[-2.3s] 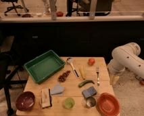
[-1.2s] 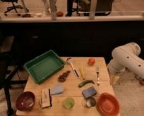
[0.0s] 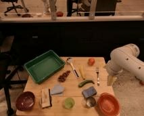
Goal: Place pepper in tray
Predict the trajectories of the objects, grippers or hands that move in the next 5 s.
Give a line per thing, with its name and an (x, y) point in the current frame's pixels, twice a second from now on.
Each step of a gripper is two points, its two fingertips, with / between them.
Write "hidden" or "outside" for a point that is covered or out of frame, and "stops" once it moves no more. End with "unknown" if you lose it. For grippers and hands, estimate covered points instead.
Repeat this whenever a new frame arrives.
robot's right gripper: (109, 85)/(104, 68) (97, 87)/(90, 70) (92, 88)/(84, 72) (88, 87)/(79, 73) (84, 87)/(75, 74) (80, 87)/(71, 75) (81, 87)/(72, 76) (84, 87)/(74, 76) (84, 87)/(74, 76) (84, 87)/(74, 76) (84, 89)/(75, 79)

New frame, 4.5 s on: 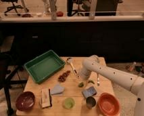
green chili pepper: (86, 83) (86, 83) (86, 82) (85, 81) (83, 78) (81, 75) (81, 74) (79, 73) (73, 69) (68, 65) (63, 62)
robot's right gripper: (84, 87)/(74, 76) (84, 89)/(75, 79) (82, 86)/(79, 83) (80, 84)/(79, 83) (77, 81)/(77, 81) (76, 79)/(75, 78) (76, 78)/(75, 78) (74, 77)/(73, 76) (67, 70)/(66, 69) (64, 67)/(63, 67) (58, 65)/(57, 65)

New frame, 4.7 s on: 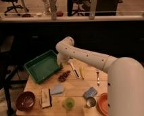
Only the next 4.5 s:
green chili pepper: (65, 63) (61, 62) (56, 60) (55, 61) (53, 62) (52, 62) (52, 62) (50, 64) (44, 68) (40, 70)
robot's right gripper: (61, 66)/(60, 66) (56, 65)/(56, 64) (52, 64)/(51, 64) (50, 63)/(49, 63) (48, 65)/(47, 64) (46, 65)/(46, 65) (48, 67)/(43, 63) (52, 69)/(40, 61) stops

